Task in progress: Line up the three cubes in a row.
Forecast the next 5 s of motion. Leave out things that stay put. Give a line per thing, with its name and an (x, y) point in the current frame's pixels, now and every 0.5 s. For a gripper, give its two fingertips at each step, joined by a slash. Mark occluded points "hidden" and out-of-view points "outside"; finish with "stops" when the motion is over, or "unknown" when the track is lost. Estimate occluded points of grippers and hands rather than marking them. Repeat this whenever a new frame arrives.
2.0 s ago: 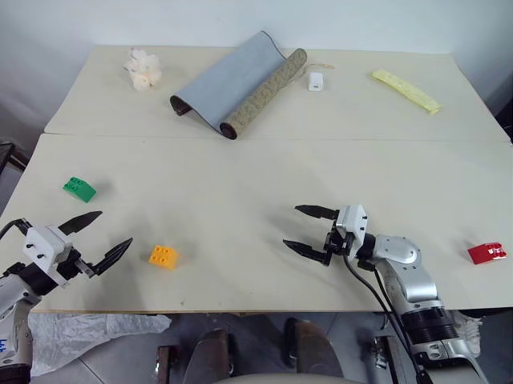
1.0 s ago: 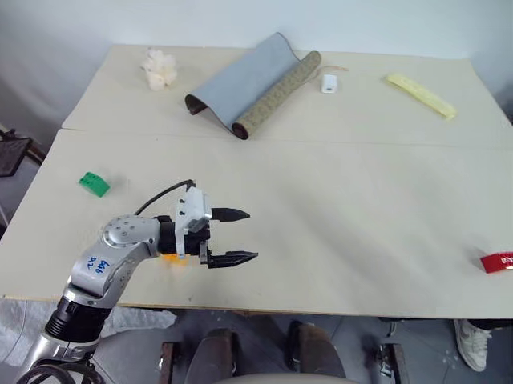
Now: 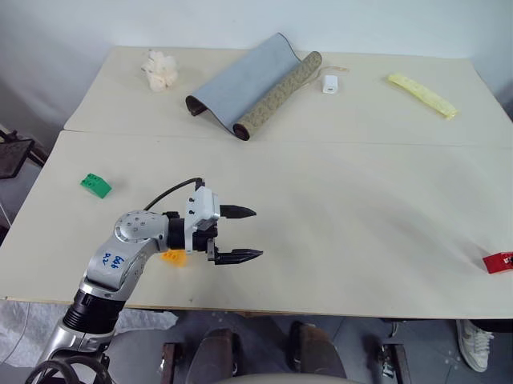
red toy block: (502, 262) (501, 262) (501, 262) (435, 247) (355, 230) (304, 210) (295, 205) stops
green toy block: (96, 186) (95, 186) (95, 186) (94, 185) (94, 184) (86, 188) (79, 191) (78, 192) (81, 191) (84, 189) (85, 188)
yellow toy block: (174, 254) (174, 254) (173, 254) (173, 254) (173, 253) (168, 256) (163, 258) (163, 258) (165, 257) stops
left gripper: (257, 214)/(264, 252) (255, 214)/(262, 254) (250, 216)/(257, 255) (241, 215)/(249, 253) (230, 213)/(238, 251) (223, 212)/(232, 250) (220, 212)/(228, 249) (143, 200)/(166, 229) (101, 199)/(129, 217) (59, 199)/(92, 206) (54, 188)/(84, 192)
right gripper: outside (503, 250)/(483, 266) (507, 253)/(490, 264) (437, 238)/(427, 251) (349, 221)/(349, 236) (294, 201)/(300, 217) (281, 193)/(285, 224) (325, 181)/(329, 220) (321, 181)/(322, 222) (317, 181)/(316, 225) (311, 185)/(309, 230)

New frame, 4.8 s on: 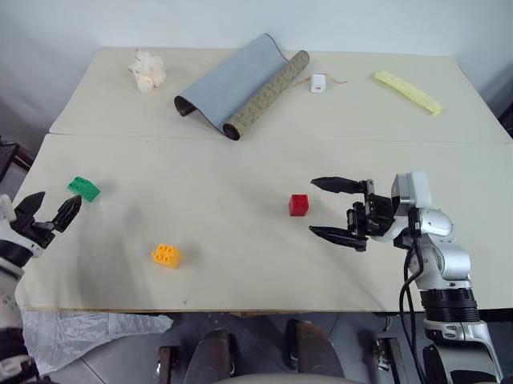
green toy block: (83, 189) (88, 187) (143, 186) (253, 185) (262, 196) (267, 202) (261, 202) stops
yellow toy block: (166, 256) (167, 256) (168, 255) (166, 256) (171, 253) (174, 252) (168, 254) (169, 254) (172, 252) (169, 255) (172, 244)
left gripper: (45, 191)/(80, 195) (67, 183)/(89, 187) (137, 176)/(146, 184) (255, 171)/(256, 186) (265, 184)/(266, 199) (258, 189)/(259, 206) (183, 185)/(195, 210) (110, 217)/(135, 242) (100, 261)/(135, 278) (153, 250)/(184, 262) (165, 242)/(185, 249)
right gripper: (310, 182)/(309, 227) (313, 190)/(310, 234) (331, 196)/(325, 238) (362, 202)/(354, 243) (360, 207)/(350, 248) (353, 209)/(343, 250) (326, 204)/(320, 246) (300, 205)/(301, 251) (294, 215)/(301, 262) (308, 221)/(313, 265) (316, 221)/(318, 265)

